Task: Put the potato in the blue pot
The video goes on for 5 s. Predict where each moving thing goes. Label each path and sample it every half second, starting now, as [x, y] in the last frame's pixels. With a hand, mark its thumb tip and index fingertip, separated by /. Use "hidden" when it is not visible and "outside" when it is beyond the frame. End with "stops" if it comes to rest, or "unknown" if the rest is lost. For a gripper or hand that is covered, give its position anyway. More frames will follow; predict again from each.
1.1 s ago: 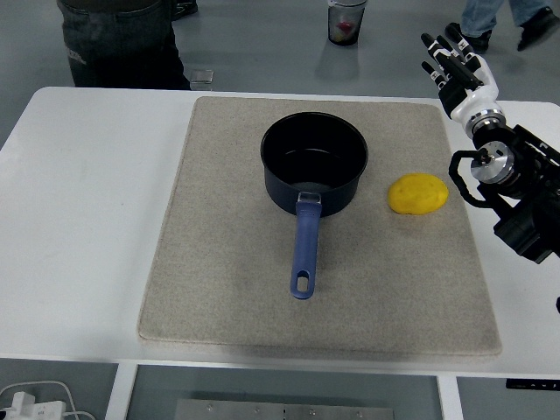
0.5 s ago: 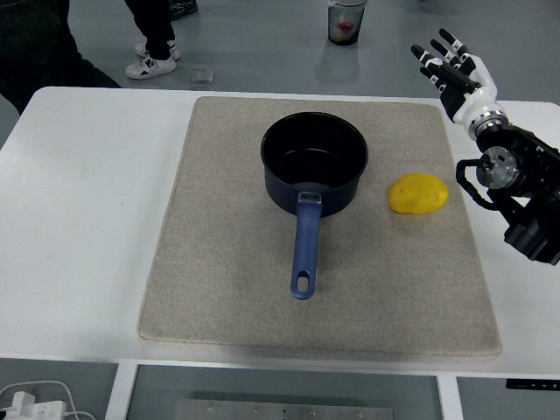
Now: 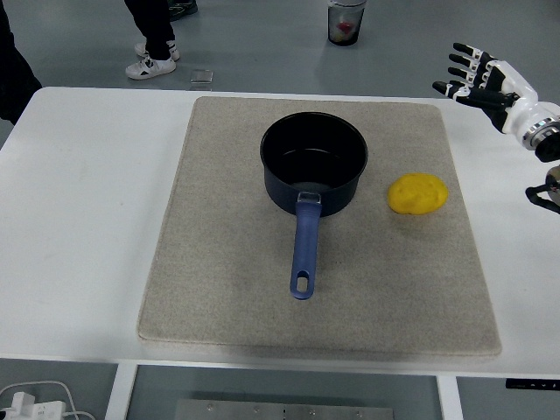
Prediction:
yellow potato: [417, 193] [417, 193] [417, 193] [417, 193] [417, 193] [417, 193] [417, 194] [420, 192] [414, 155] [388, 122] [343, 113]
black and white robot hand: [435, 85]/[454, 45] [445, 136]/[453, 85] [438, 185]/[439, 127] [428, 206]/[423, 147] [415, 211]/[411, 152] [406, 215]/[403, 159] [404, 208]/[399, 173] [406, 203]/[402, 171] [400, 165]/[397, 132] [374, 133]/[370, 99] [328, 125]/[323, 90]

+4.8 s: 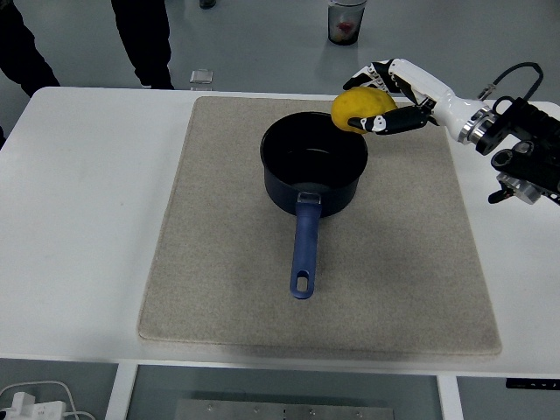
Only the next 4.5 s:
yellow potato: [363, 110] [311, 116] [306, 129] [306, 131] [302, 152] [309, 162] stops
black and white robot hand: [348, 122]/[344, 87] [296, 129]/[289, 95] [291, 140]/[284, 108] [290, 141]/[286, 109] [292, 138]/[291, 78] [302, 120]/[310, 60] [355, 54]/[380, 31] [393, 23]/[418, 18] [408, 37]/[430, 35] [436, 40]/[457, 34]

